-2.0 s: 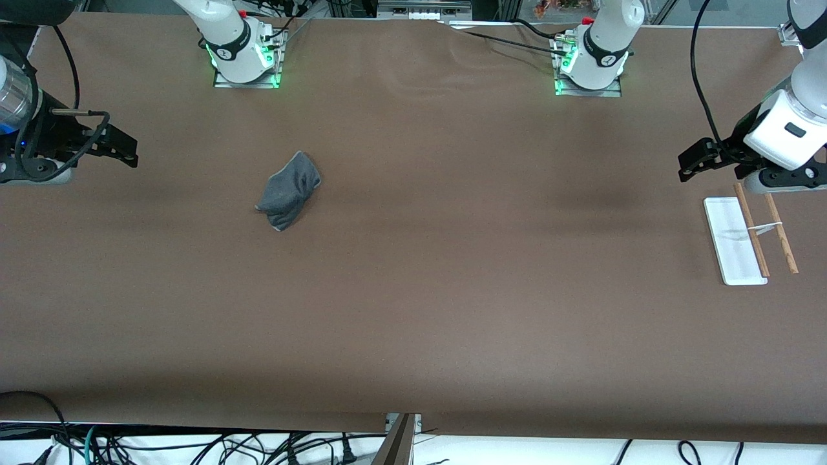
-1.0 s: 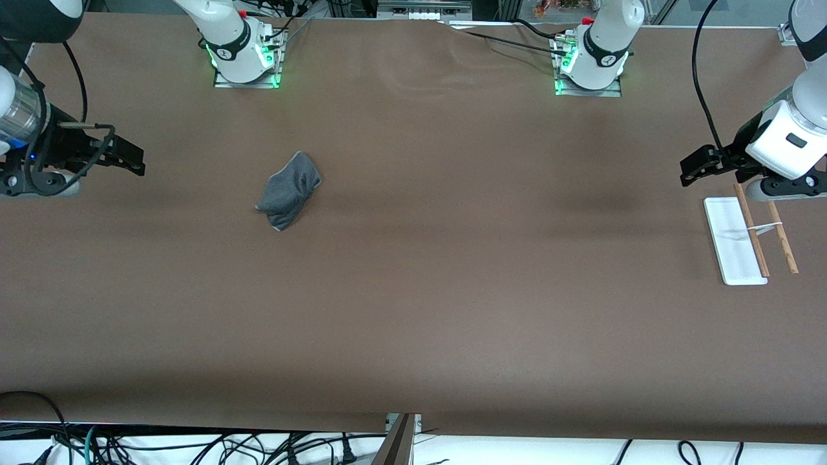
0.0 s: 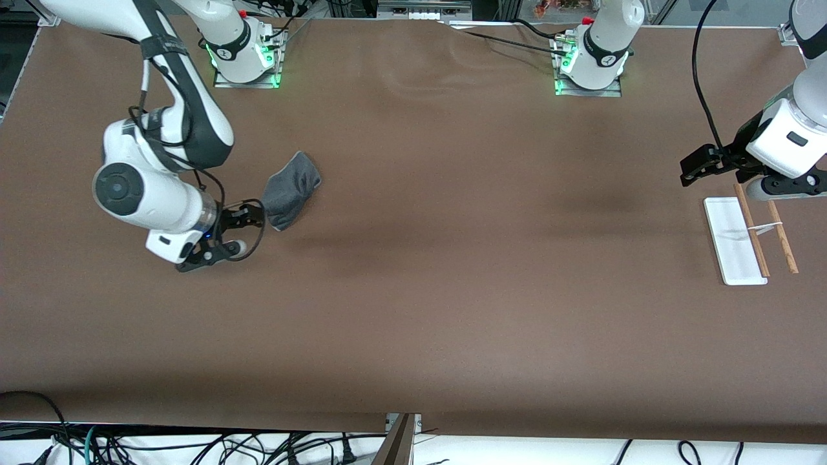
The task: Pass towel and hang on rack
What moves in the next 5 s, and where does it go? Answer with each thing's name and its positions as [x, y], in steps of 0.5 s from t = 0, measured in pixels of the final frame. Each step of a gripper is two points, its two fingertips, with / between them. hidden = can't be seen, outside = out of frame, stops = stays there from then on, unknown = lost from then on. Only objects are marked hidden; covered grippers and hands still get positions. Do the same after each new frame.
gray towel: [288, 190] [288, 190] [288, 190] [288, 190] [288, 190] [289, 196] [311, 202] [361, 200] [403, 200] [418, 203] [427, 207]
robot's left gripper: [684, 181]/[734, 178] [684, 181]/[734, 178] [684, 181]/[734, 178] [684, 181]/[734, 178] [684, 181]/[735, 178] [685, 181]/[735, 178] [685, 181]/[735, 178] [685, 181]/[735, 178] [671, 185]/[720, 182] [598, 175]/[634, 184] [554, 165]/[569, 198]
robot's right gripper: [220, 235]/[257, 223] [241, 223]/[272, 207] [249, 219]/[276, 199] [247, 222]/[270, 197] [250, 219]/[268, 196] [259, 211]/[264, 204] [258, 220]/[259, 220] [332, 197]/[332, 196] [383, 180]/[383, 180] [402, 171]/[403, 171] [423, 171]/[424, 170]

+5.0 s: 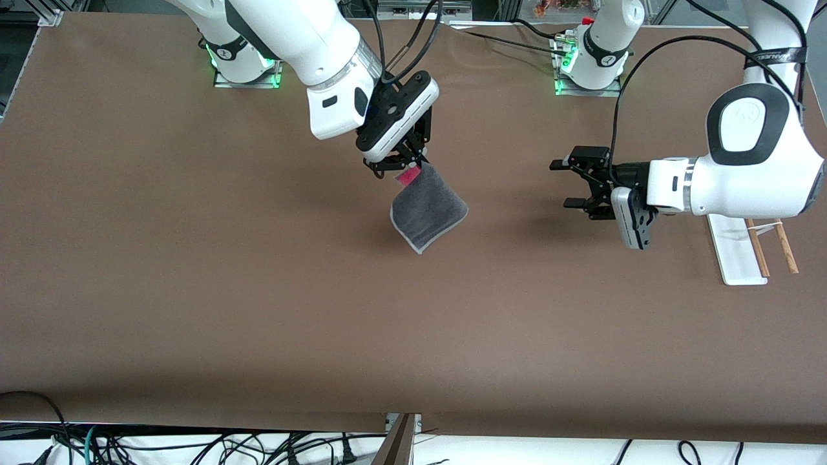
gray towel: [428, 208] [439, 199] [441, 194] [437, 189] [442, 191] [470, 205] [554, 245] [640, 238] [726, 230] [757, 230] [762, 231]
robot's left gripper: [552, 166]/[565, 200] [504, 179]/[506, 221] [464, 177]/[466, 213] [455, 188]/[456, 192] [457, 191]/[457, 192] [470, 198]/[470, 199] [556, 218]/[556, 220] [674, 219]/[675, 221] [749, 207]/[749, 208] [789, 202]/[790, 203] [790, 212]/[791, 213]
robot's right gripper: [425, 170]/[425, 169] [436, 162]/[436, 161] [438, 160]/[439, 159] [438, 161]/[439, 160] [435, 165]/[441, 157] [418, 176]/[451, 139] [365, 203]/[403, 168] [267, 225]/[310, 201] [126, 234]/[181, 223] [49, 192]/[111, 187] [25, 169]/[86, 169]

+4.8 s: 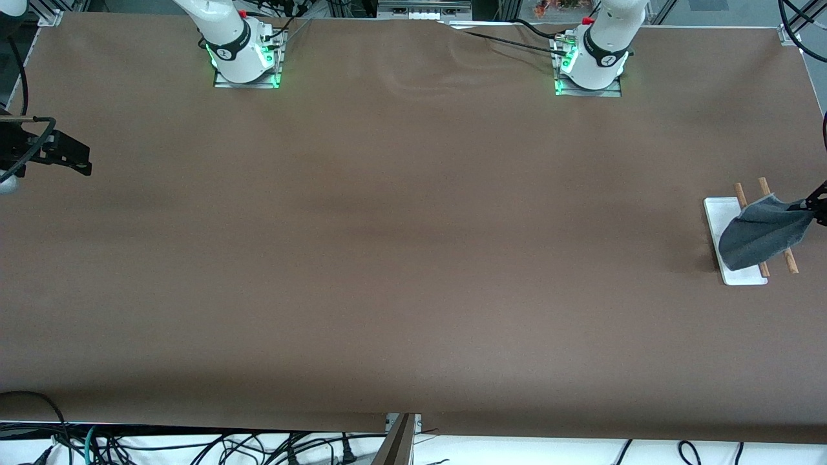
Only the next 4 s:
robot's left gripper: [790, 210]/[791, 211] [799, 214]/[799, 215] [792, 207]/[804, 226] [796, 202]/[816, 232] outside [823, 204]/outside [736, 211]/[781, 234] [689, 187]/[738, 194] [672, 178]/[721, 183]
robot's right gripper: [26, 172]/[87, 170] [27, 166]/[84, 165] [34, 165]/[88, 163] [40, 163]/[94, 161] stops

